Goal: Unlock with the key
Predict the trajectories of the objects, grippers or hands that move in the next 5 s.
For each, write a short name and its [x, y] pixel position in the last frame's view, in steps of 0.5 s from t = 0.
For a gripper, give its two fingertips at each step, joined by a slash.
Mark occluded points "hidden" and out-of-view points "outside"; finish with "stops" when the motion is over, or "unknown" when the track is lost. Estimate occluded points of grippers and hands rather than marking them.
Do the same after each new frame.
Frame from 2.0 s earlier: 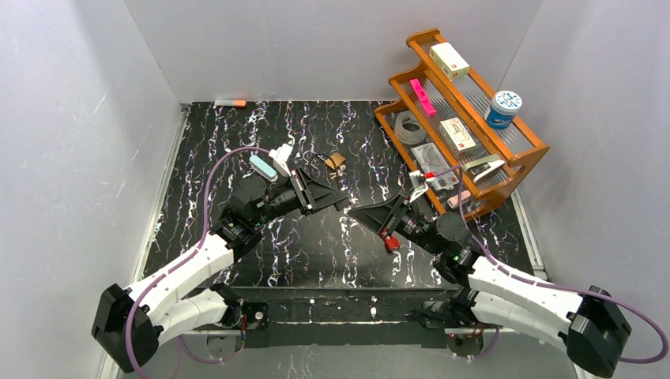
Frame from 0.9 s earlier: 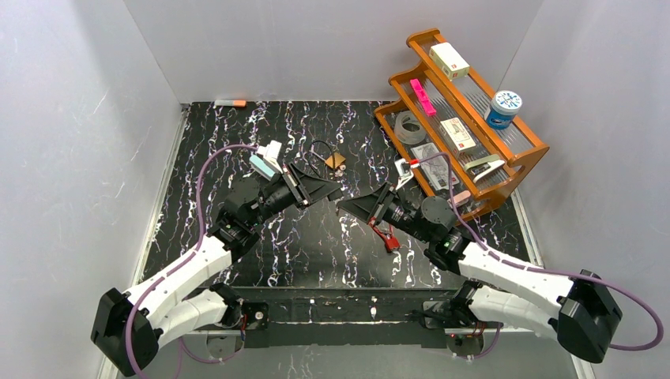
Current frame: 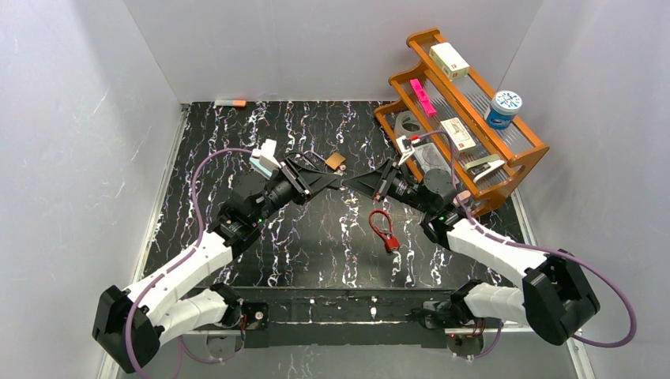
black cable padlock: [317, 171] [315, 169] [314, 168] [317, 173] [325, 182] [333, 187] [338, 189] [339, 190] [337, 189] [327, 176] [325, 173]
small keys on a ring: [343, 185] [343, 185] [339, 187] [328, 200] [333, 211] [338, 223] [341, 228] [345, 226] [345, 222] [348, 205] [347, 203]
robot's left gripper: [334, 180]/[335, 177] [337, 178]/[338, 176] [334, 174]/[335, 173] [334, 177]/[335, 176] [338, 192]/[339, 190] [342, 202]/[343, 201] [345, 210]/[346, 210] [348, 215]/[350, 214] [349, 208]/[350, 207] [342, 195]/[343, 194] [341, 190]/[342, 188]
robot's right gripper: [344, 180]/[344, 180] [346, 183]/[346, 183] [341, 182]/[341, 182] [329, 194]/[329, 194] [345, 183]/[347, 188] [339, 175]/[344, 180] [340, 174]/[340, 174] [339, 171]/[339, 171] [342, 172]/[345, 177] [356, 193]/[356, 195] [350, 197]/[350, 198]

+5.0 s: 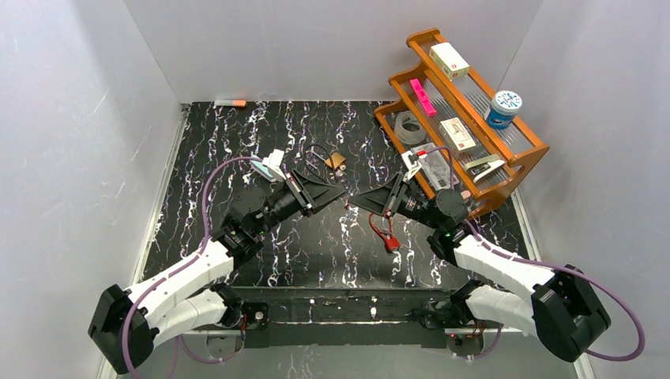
black cable padlock: [325, 173] [321, 174] [318, 172] [314, 170] [309, 164] [308, 172] [308, 171] [309, 168] [310, 168] [306, 162] [304, 164]
small keys on a ring: [347, 203] [344, 202] [341, 200] [334, 195] [327, 191] [327, 194] [328, 194] [332, 195] [332, 194] [327, 186] [326, 190]
robot's left gripper: [341, 190]/[342, 189] [339, 190]/[340, 188] [337, 188]/[337, 186] [333, 186]/[333, 184] [325, 178]/[325, 177] [323, 183]/[323, 181] [326, 184]/[325, 182] [325, 181]/[325, 180] [328, 183]/[328, 182] [321, 170]/[322, 168] [317, 180]/[319, 177]
robot's right gripper: [350, 197]/[350, 198] [345, 197]/[345, 197] [343, 197]/[343, 197] [337, 194]/[337, 194] [328, 186]/[328, 186] [328, 189]/[328, 189] [333, 189]/[333, 189] [333, 187]/[330, 189] [358, 189]/[355, 198] [323, 202]/[340, 190] [322, 202]/[341, 187]

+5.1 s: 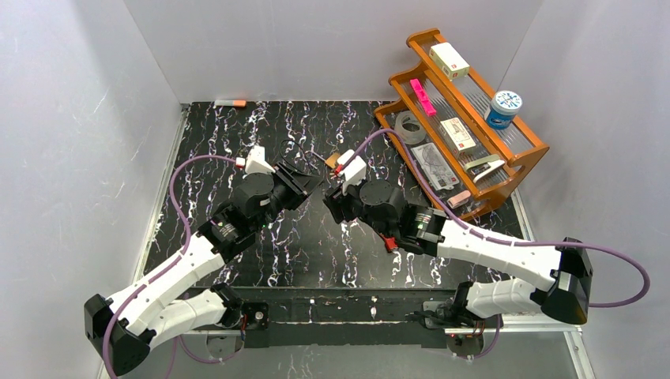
black cable padlock: [304, 164] [303, 164] [303, 164] [309, 163] [310, 164] [339, 176] [345, 188] [341, 179] [337, 166] [339, 165] [344, 170]
robot's left gripper: [317, 180]/[319, 178] [317, 180]/[319, 178] [317, 179]/[319, 177] [324, 178]/[325, 176] [324, 181]/[326, 180] [345, 196]/[347, 199] [347, 204]/[348, 208] [337, 187]/[340, 190] [333, 182]/[336, 184] [334, 184]/[337, 186] [336, 187]/[338, 190]
robot's right gripper: [323, 200]/[340, 187] [319, 192]/[330, 183] [321, 187]/[321, 187] [330, 187]/[330, 187] [346, 191]/[358, 181] [353, 189]/[363, 180] [358, 194]/[366, 180] [358, 181]/[370, 169] [333, 175]/[345, 168] [328, 171]/[332, 169] [341, 169]/[341, 169]

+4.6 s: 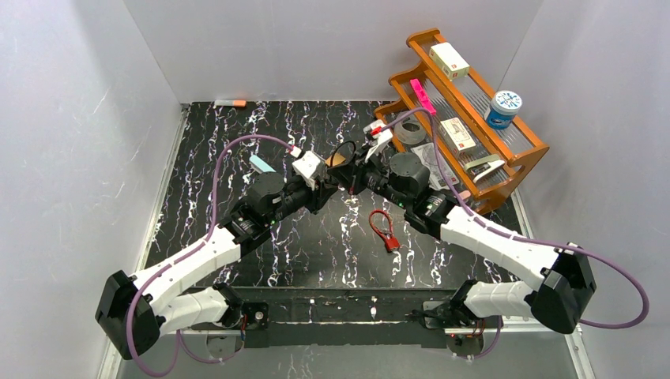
black cable padlock: [341, 164] [344, 172] [347, 179] [349, 184] [349, 185] [349, 182] [349, 180] [347, 179] [349, 179] [348, 182] [345, 185]
robot's left gripper: [334, 184]/[337, 186] [336, 188]/[338, 190] [324, 198]/[327, 200] [330, 196]/[333, 199] [324, 193]/[326, 195] [324, 189]/[333, 194] [332, 195]/[346, 204] [340, 199]/[343, 202] [332, 197]/[335, 200] [330, 195]/[333, 197] [328, 194]/[330, 196]
robot's right gripper: [329, 169]/[330, 169] [342, 169]/[342, 169] [333, 173]/[333, 173] [347, 179]/[347, 179] [344, 179]/[344, 179] [343, 175]/[343, 175] [340, 182]/[340, 182] [340, 180]/[340, 180] [344, 182]/[344, 182] [342, 178]/[342, 178] [338, 179]/[338, 179]

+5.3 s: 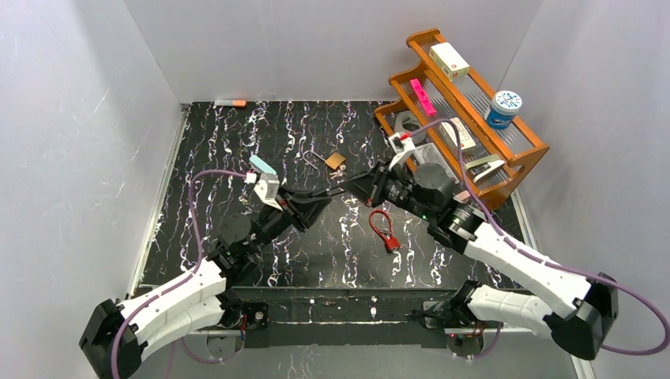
black cable padlock: [343, 187] [342, 181] [341, 174] [339, 175] [335, 172] [322, 168] [304, 175] [285, 183] stops
robot's left gripper: [324, 192]/[327, 195] [318, 184]/[320, 187] [326, 188]/[328, 190] [324, 185]/[326, 189] [320, 186]/[323, 189] [310, 179]/[313, 180] [295, 184]/[298, 184] [280, 199]/[283, 198] [276, 197]/[292, 187] [273, 202]/[297, 189] [297, 215]/[317, 206]
robot's right gripper: [344, 183]/[344, 183] [343, 189]/[345, 188] [333, 178]/[344, 183] [326, 167]/[337, 181] [327, 172]/[327, 173] [339, 168]/[342, 172] [347, 175]/[358, 178] [354, 199]/[369, 203] [362, 214]/[383, 218] [379, 230]/[407, 228] [380, 245]/[394, 243]

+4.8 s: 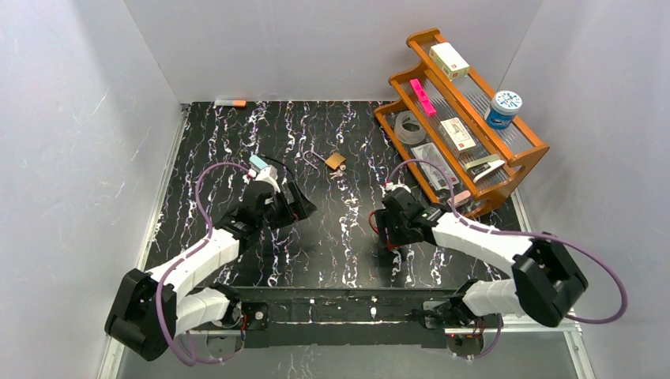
robot's left gripper: [294, 215]/[314, 206] [298, 216]/[318, 207] [297, 217]/[317, 208] [296, 218]/[316, 210] [297, 217]/[317, 209] [297, 218]/[317, 210] [298, 218]/[318, 210] [320, 219]/[329, 215] [338, 214]/[340, 211] [339, 207]/[339, 204] [338, 204]/[338, 204]
robot's right gripper: [380, 243]/[401, 240] [370, 240]/[389, 236] [372, 232]/[382, 229] [368, 227]/[380, 223] [370, 225]/[377, 222] [371, 223]/[377, 222] [372, 220]/[374, 220] [355, 198]/[356, 198] [337, 194]/[338, 195] stops

